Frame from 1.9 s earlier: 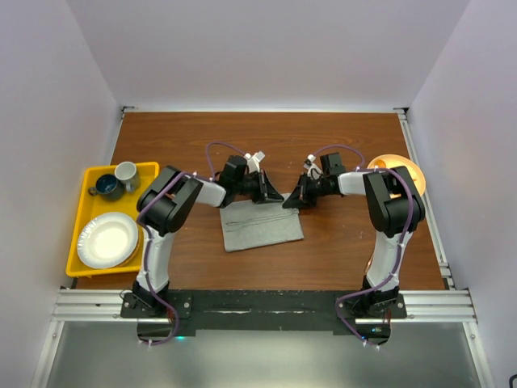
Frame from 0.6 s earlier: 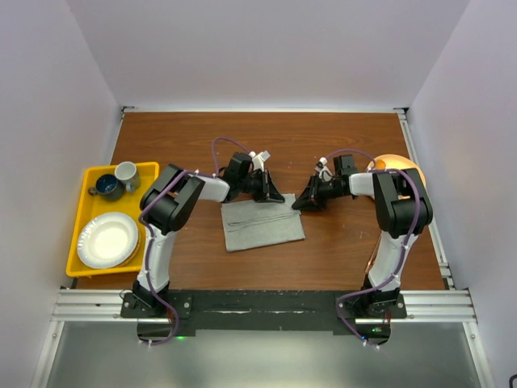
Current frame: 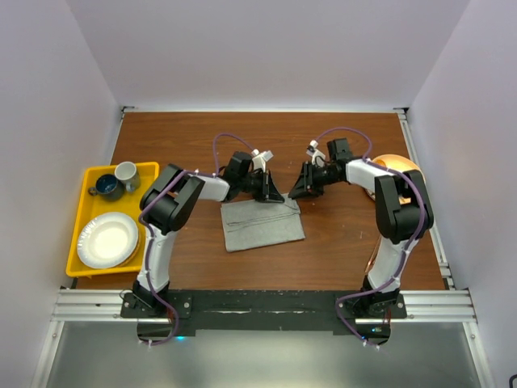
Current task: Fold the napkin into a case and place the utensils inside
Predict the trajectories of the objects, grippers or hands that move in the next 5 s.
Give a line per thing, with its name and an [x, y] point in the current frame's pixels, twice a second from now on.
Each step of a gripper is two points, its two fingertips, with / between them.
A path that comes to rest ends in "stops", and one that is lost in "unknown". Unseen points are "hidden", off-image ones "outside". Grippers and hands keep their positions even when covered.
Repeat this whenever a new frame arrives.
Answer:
robot's left gripper: [283, 200]/[283, 200] [281, 200]/[282, 200] [266, 199]/[273, 213] [273, 242]/[272, 253] [272, 239]/[272, 239] [275, 215]/[275, 215] [261, 211]/[263, 220] [255, 239]/[253, 256] [263, 238]/[263, 238] [262, 222]/[262, 222] [258, 213]/[258, 213]
robot's right gripper: [288, 196]/[291, 198] [289, 207]/[290, 207] [292, 212]/[293, 213] stops

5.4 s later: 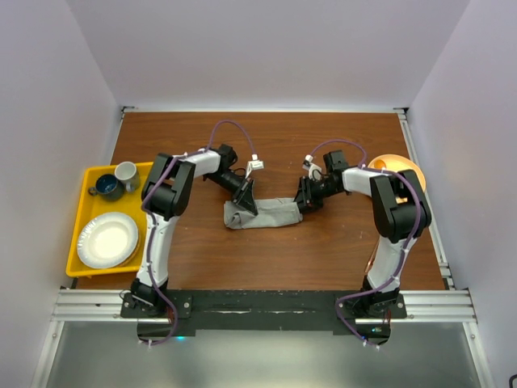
robot's left gripper: [257, 213]/[257, 213] [255, 217]/[255, 217] [255, 217]/[255, 217] [254, 218]/[254, 218] [254, 216]/[255, 216] [239, 182]/[243, 195] [243, 210]/[245, 224] [244, 226]/[244, 226] [245, 217]/[245, 217] [243, 220]/[243, 220] [240, 219]/[240, 219]
robot's right gripper: [290, 211]/[294, 213] [292, 194]/[305, 194] [280, 206]/[289, 198] [277, 216]/[282, 207] [282, 215]/[282, 214] [281, 215]/[281, 215] [281, 215]/[281, 215] [283, 221]/[283, 221] [284, 226]/[285, 226] [281, 221]/[281, 221] [279, 217]/[280, 217]

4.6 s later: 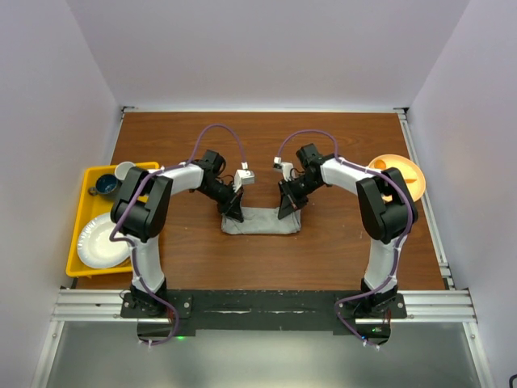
robot's left gripper: [242, 220]/[242, 220] [239, 214]/[239, 214] [231, 199]/[236, 207] [259, 200]/[259, 215] [270, 208]/[269, 222] [274, 204]/[273, 217] [276, 210]/[276, 211] [272, 217]/[272, 217] stops
robot's right gripper: [279, 217]/[279, 217] [279, 217]/[279, 217] [279, 216]/[279, 216] [279, 216]/[279, 216] [279, 215]/[279, 215] [279, 215]/[279, 215] [278, 214]/[278, 214] [284, 201]/[287, 200] [284, 205]/[284, 205] [280, 215]/[283, 214] [283, 217]/[284, 217]

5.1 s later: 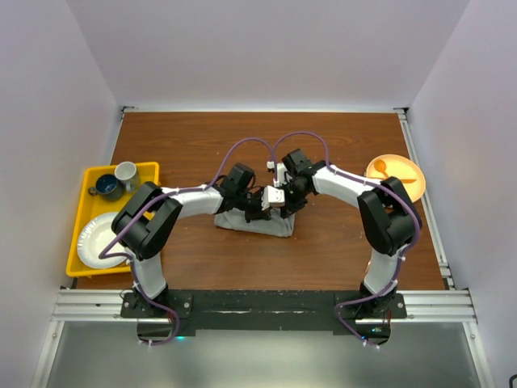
robot's right gripper: [283, 217]/[284, 217] [284, 211]/[284, 211] [282, 211]/[284, 209] [282, 209]/[283, 209] [276, 218]/[279, 216] [276, 221]/[281, 219] [281, 211]/[283, 209] [284, 218]/[284, 218] [276, 226]/[280, 224] stops

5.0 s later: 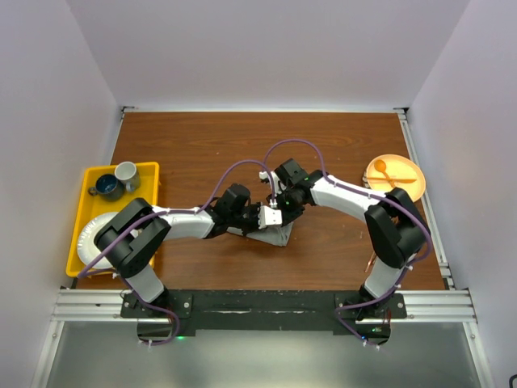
robot's right gripper: [279, 226]/[283, 223] [282, 225]/[282, 225] [283, 218]/[283, 218] [288, 212]/[288, 212] [287, 208]/[287, 208] [284, 210]/[284, 210] [284, 209]/[284, 209] [284, 209]/[284, 209] [284, 210]/[284, 210] [282, 210]/[282, 210] [272, 210]/[282, 202]

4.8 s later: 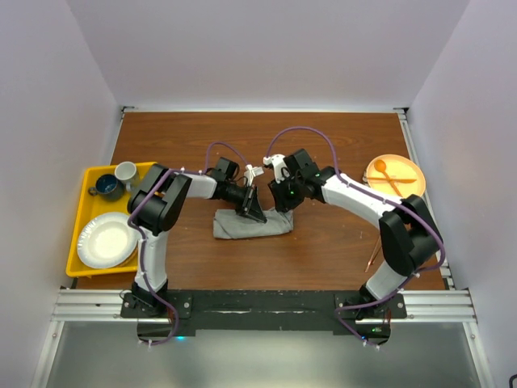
robot's left gripper: [265, 220]/[265, 220] [265, 220]/[265, 220] [265, 220]/[265, 220] [265, 221]/[265, 221] [265, 221]/[265, 221] [265, 221]/[265, 221] [265, 221]/[265, 221] [264, 220]/[266, 220] [260, 215]/[263, 215] [251, 213]/[254, 213] [251, 216]/[251, 216]
robot's right gripper: [277, 209]/[282, 205] [272, 209]/[282, 201] [280, 212]/[283, 209] [283, 211]/[283, 211] [278, 202]/[287, 193] [270, 215]/[278, 204] [274, 217]/[277, 211] [278, 213]/[278, 213] [278, 211]/[278, 211] stops

